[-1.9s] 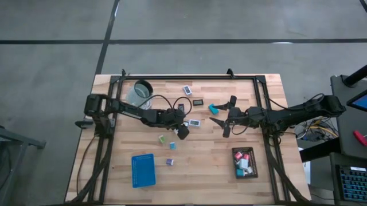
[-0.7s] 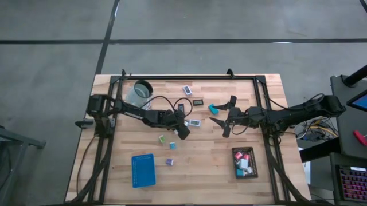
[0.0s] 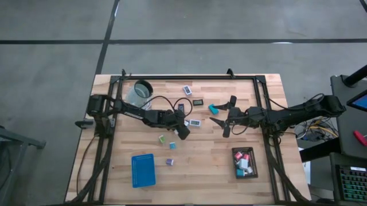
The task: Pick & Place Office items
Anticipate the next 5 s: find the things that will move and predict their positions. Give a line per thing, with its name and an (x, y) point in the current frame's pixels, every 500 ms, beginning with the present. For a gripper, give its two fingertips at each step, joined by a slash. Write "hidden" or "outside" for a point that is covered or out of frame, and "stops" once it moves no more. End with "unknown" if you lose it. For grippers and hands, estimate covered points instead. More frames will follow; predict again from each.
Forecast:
white thread spool: (185, 123) (185, 123) (186, 122) (190, 133) (194, 143) (195, 150) stops
robot's left gripper: (183, 123)/(186, 127) (183, 123)/(186, 126) (184, 122)/(187, 126) (191, 129)/(192, 134) (194, 142)/(193, 148) (193, 149)/(192, 154) (192, 150)/(192, 155) stops

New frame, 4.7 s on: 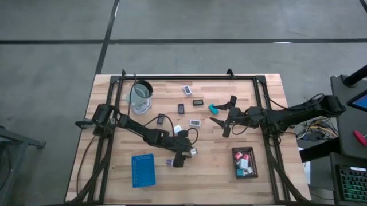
robot's left gripper: (192, 149)/(191, 157) (193, 145)/(191, 154) (181, 136)/(179, 146) (157, 129)/(155, 139) (152, 128)/(150, 138) stops
robot's right gripper: (209, 118)/(212, 107) (209, 117)/(212, 108) (209, 118)/(212, 107) (209, 118)/(212, 108) (209, 118)/(212, 108) (209, 117)/(212, 108) (209, 118)/(212, 107) (209, 118)/(211, 108) (204, 128)/(205, 118) (191, 148)/(191, 138) (189, 152)/(189, 143)

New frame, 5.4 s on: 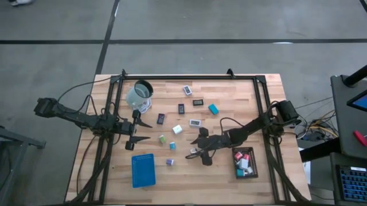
white thread spool: (194, 152) (194, 152) (194, 152) (194, 152) (194, 151) (194, 150) (194, 150) (193, 149) (196, 141) (208, 137) (221, 140)
robot's right gripper: (191, 154)/(191, 145) (193, 156)/(192, 146) (194, 156)/(193, 147) (192, 157)/(191, 148) (192, 157)/(191, 148) (192, 153)/(192, 148) (192, 153)/(192, 149) (191, 153)/(191, 148) (191, 145)/(192, 140) (205, 140)/(205, 134) (219, 142)/(221, 138)

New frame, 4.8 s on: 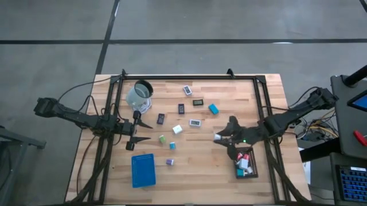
white thread spool: (217, 137) (227, 144) (237, 151) (240, 154) (240, 154) (240, 154) (240, 154) (240, 154) (240, 154) hidden (240, 154)
robot's right gripper: (214, 141)/(214, 136) (227, 148)/(229, 145) (238, 159)/(240, 156) (239, 157)/(242, 154) (238, 158)/(241, 154) (238, 157)/(242, 153) (236, 158)/(242, 153) (236, 158)/(242, 152) (237, 157)/(243, 151) (235, 152)/(241, 147) (225, 138)/(231, 131)

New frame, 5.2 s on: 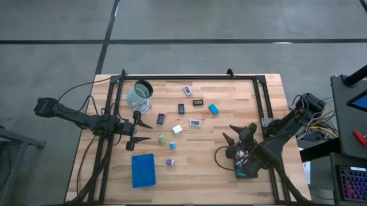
robot's right gripper: (223, 133)/(229, 126) (216, 122)/(224, 117) (197, 128)/(203, 121) (186, 132)/(189, 123) (186, 133)/(186, 124) (182, 134)/(180, 126) (181, 132)/(179, 124) (179, 134)/(177, 126) stops

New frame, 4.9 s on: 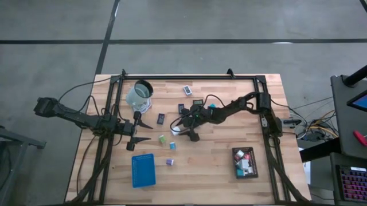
small white box: (176, 130) (176, 130) (176, 130) (176, 130) (175, 130) (175, 130) (175, 127) (184, 121) (198, 121) (210, 130) (223, 141)
robot's right gripper: (178, 135)/(176, 126) (178, 135)/(175, 126) (178, 135)/(175, 126) (177, 133)/(175, 127) (177, 132)/(176, 127) (177, 132)/(176, 127) (176, 129)/(175, 123) (185, 123)/(184, 116) (200, 124)/(199, 118) (210, 133)/(211, 127) (223, 145)/(226, 139)

